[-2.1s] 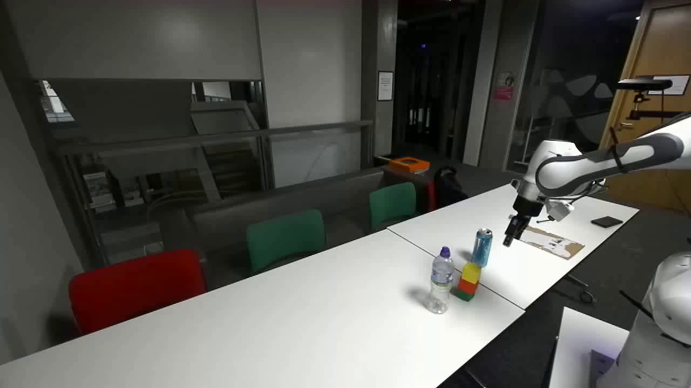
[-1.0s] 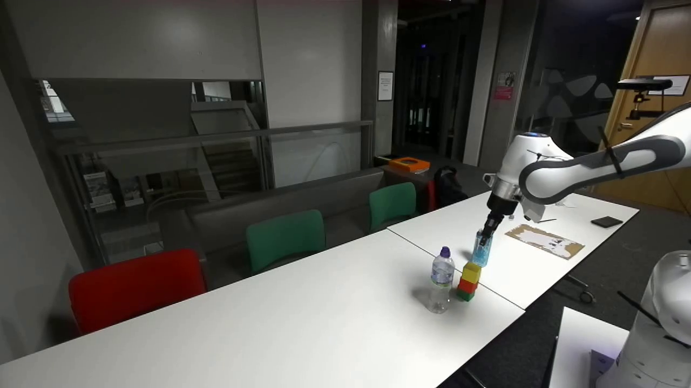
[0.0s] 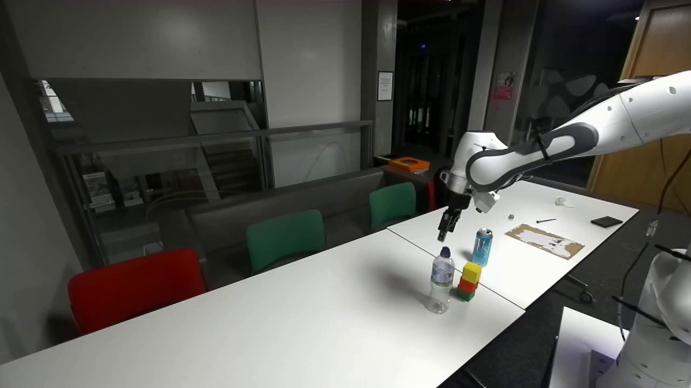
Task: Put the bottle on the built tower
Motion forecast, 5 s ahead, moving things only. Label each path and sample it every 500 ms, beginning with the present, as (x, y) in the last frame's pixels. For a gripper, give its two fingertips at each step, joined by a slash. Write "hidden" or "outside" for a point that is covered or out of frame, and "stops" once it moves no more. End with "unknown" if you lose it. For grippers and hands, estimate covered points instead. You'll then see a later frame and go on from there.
gripper: (450, 231)/(441, 240) (448, 232)/(439, 241) (442, 240)/(433, 249) (436, 259)/(425, 269) (434, 256)/(422, 266) (439, 238)/(424, 247) (452, 235)/(437, 245) (454, 243)/(438, 252) (454, 249)/(438, 257) (452, 256)/(440, 262) (448, 257)/(442, 261)

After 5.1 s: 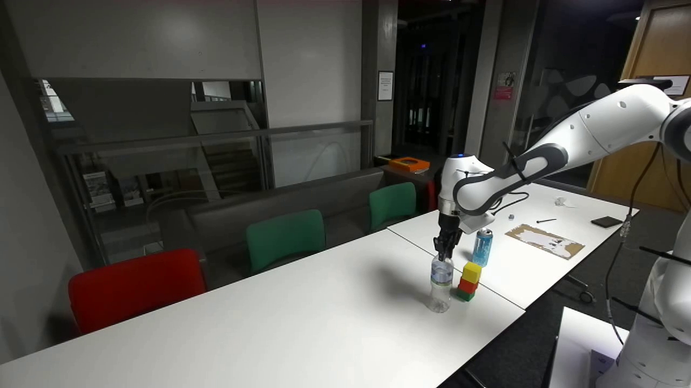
clear plastic water bottle: (442, 280) (448, 270) (455, 260) (460, 247) (463, 236) (476, 236) (483, 239) (483, 241) (484, 241) stops
gripper: (448, 257)/(442, 261) (449, 249)/(443, 253) (462, 239)/(455, 242) (476, 227)/(469, 229) (479, 216)/(472, 218) (496, 212)/(488, 213) (502, 217)/(495, 218) stops

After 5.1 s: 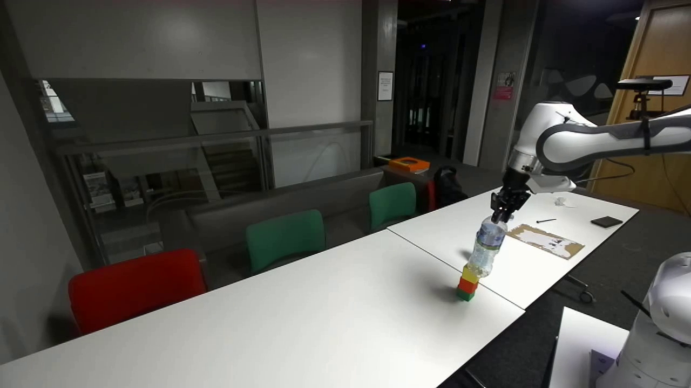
clear plastic water bottle: (488, 245) (489, 238) (488, 234) (486, 233) (482, 234) (482, 236) stops
gripper: (503, 221)/(495, 222) (502, 214)/(493, 215) (505, 208)/(496, 209) (501, 206)/(492, 207) (496, 207)/(487, 208) (493, 212)/(485, 213) (492, 215)/(483, 216) (492, 215)/(484, 216) (492, 211)/(484, 212) stops

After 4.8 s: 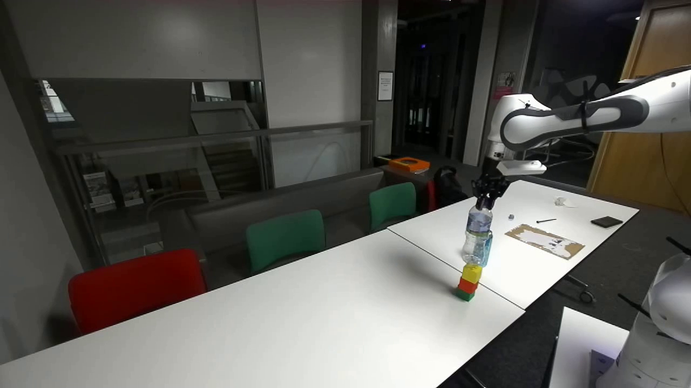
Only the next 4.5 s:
clear plastic water bottle: (476, 234) (476, 238) (476, 238) (476, 238) (476, 237) (475, 234) (458, 241) (440, 248) (432, 241) (430, 241)
gripper: (489, 209)/(480, 210) (488, 213)/(479, 214) (486, 213)/(478, 214) (486, 213)/(478, 214) (487, 213)/(477, 214) (493, 210)/(472, 212) (494, 210)/(472, 212) (494, 210)/(472, 212) (493, 206)/(471, 207) (497, 194)/(476, 195)

